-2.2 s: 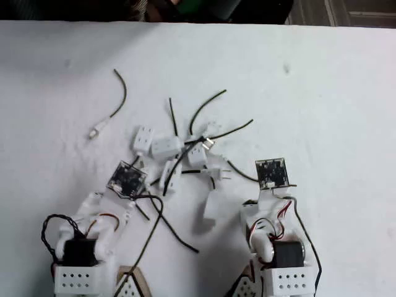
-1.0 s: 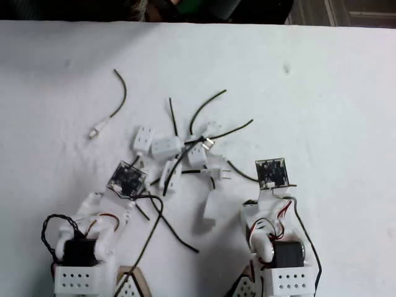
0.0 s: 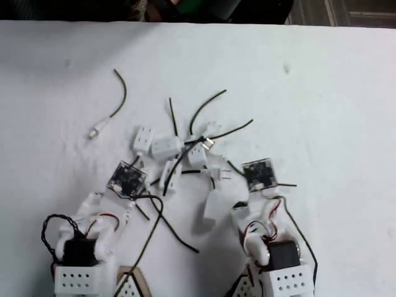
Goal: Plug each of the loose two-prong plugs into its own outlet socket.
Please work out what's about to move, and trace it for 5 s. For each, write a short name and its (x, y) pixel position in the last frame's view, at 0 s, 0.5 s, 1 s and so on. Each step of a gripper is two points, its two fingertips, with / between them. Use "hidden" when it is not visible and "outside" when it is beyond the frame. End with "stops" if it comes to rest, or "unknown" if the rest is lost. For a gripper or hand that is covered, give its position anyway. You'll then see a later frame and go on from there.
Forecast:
white two-prong plug with black cord: (216, 150) (216, 150) (216, 150) (216, 150) (216, 150) (218, 151) (227, 153) (236, 156) (236, 156) hidden hidden
right gripper: (251, 196)/(256, 194) (239, 199)/(243, 197) (245, 191)/(271, 179) (240, 180)/(269, 160) (221, 172)/(237, 149) (217, 164)/(229, 149) (230, 161)/(239, 150) (252, 161)/(263, 148) (247, 157)/(260, 141) (226, 158)/(239, 142) (205, 160)/(218, 142)

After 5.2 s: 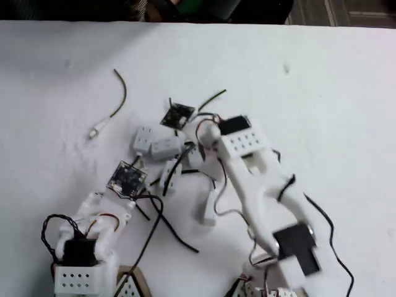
white two-prong plug with black cord: hidden (236, 156) hidden hidden hidden (277, 190) (270, 191) (264, 192) (264, 192) (264, 192) (263, 188)
right gripper: (197, 160)/(210, 142) (215, 152)/(231, 134) (223, 165)/(237, 152) (243, 176)/(253, 163) (262, 187)/(269, 175) (275, 194)/(281, 182) (276, 197)/(288, 181) (275, 199)/(293, 181) (267, 196)/(289, 187) (259, 192)/(285, 193) (254, 186)/(280, 190)

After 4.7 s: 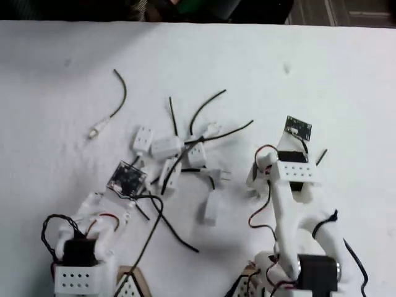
white two-prong plug with black cord: (264, 192) (263, 186) (266, 185) (269, 192) (276, 197) (278, 199) (257, 199) (230, 198) (203, 198) (196, 197) (199, 209)
left gripper: (123, 194)/(126, 197) (123, 194)/(126, 197) (123, 194)/(126, 197) (123, 194)/(126, 197) (122, 194)/(126, 196) (118, 191)/(122, 194) (127, 181)/(131, 183) (139, 168)/(144, 170) (152, 155)/(156, 157) (172, 171)/(174, 174) (189, 189)/(190, 195)
right gripper: (256, 191)/(283, 195) (256, 184)/(278, 187) (264, 184)/(275, 186) (264, 194)/(274, 190) (270, 199)/(281, 194) (272, 199)/(283, 195) (250, 198)/(260, 192) (221, 197)/(231, 188) (191, 196)/(201, 185) (184, 195)/(193, 184) (181, 197)/(188, 186)

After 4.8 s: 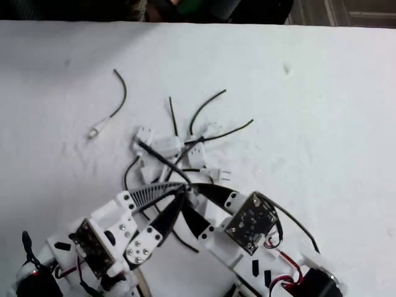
white two-prong plug with black cord: (194, 197) (207, 228) (217, 194) (238, 183) (268, 180) (311, 191) (328, 195) stops
white outlet socket with black cord: (211, 206) hidden (211, 206) (211, 206) (211, 206) hidden hidden hidden (218, 184) (209, 199) (200, 211)
left gripper: (185, 184)/(186, 189) (195, 198)/(196, 202) (134, 156)/(139, 157) (125, 156)/(130, 158) (138, 164)/(144, 171) (182, 184)/(194, 203) (201, 189)/(214, 211) (205, 186)/(215, 203) (208, 183)/(216, 195) (201, 194)/(209, 207) (184, 195)/(203, 218)
right gripper: (183, 194)/(191, 184) (178, 201)/(184, 189) (197, 178)/(207, 171) (220, 177)/(232, 171) (253, 180)/(266, 175) (301, 187)/(313, 188) (321, 191)/(332, 193) stops

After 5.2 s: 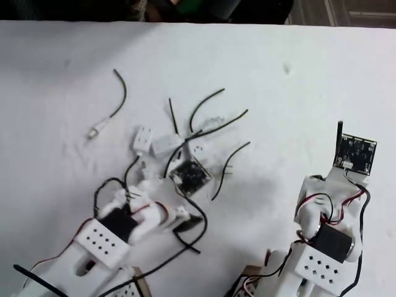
white outlet socket with black cord: (197, 212) (197, 212) (197, 212) (197, 210) (194, 203) (191, 194) (186, 180) (182, 167) (184, 170) (188, 177) (192, 182)
white outlet socket with black cord: (168, 145) (168, 145) (168, 145) (168, 145) (169, 145) (168, 141) (167, 133) (167, 126) stops
white outlet socket with curved black cord: (198, 151) (198, 151) (198, 151) (198, 151) (199, 151) (199, 150) (200, 149) (199, 142) stops
white outlet socket with black cord: (175, 175) (175, 175) (175, 175) (175, 174) (177, 169) (178, 164) (177, 159) (175, 150) stops
white two-prong plug with black cord: (212, 124) (212, 124) (212, 124) (212, 124) (212, 124) (212, 124) (212, 123) (211, 118) stops
white two-prong plug with black cord: (147, 176) (147, 176) (147, 176) (147, 176) (146, 174) (146, 171) (146, 165) stops
left gripper: (176, 191)/(202, 219) (175, 188)/(196, 217) (173, 185)/(189, 214) (173, 182)/(185, 211) (177, 177)/(189, 204) (178, 170)/(189, 194) (174, 160)/(186, 182) (170, 146)/(183, 167) (170, 144)/(183, 165) (171, 145)/(184, 167) (173, 147)/(185, 169)

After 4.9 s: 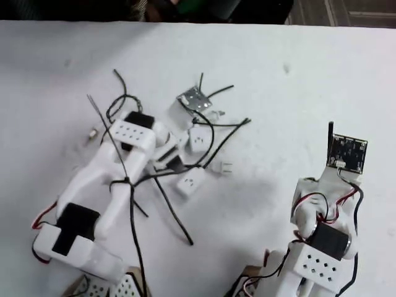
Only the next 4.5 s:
white outlet socket with black cord: (191, 182) (198, 185) (206, 188) (213, 191) (223, 190) (236, 186) stops
left gripper: (172, 146)/(184, 168) (175, 151)/(188, 174) (179, 156)/(191, 180) (182, 161)/(194, 186) (203, 166)/(217, 189) (211, 161)/(223, 185) (195, 158)/(203, 185) (203, 159)/(207, 184) (213, 153)/(218, 178) (211, 141)/(217, 165)

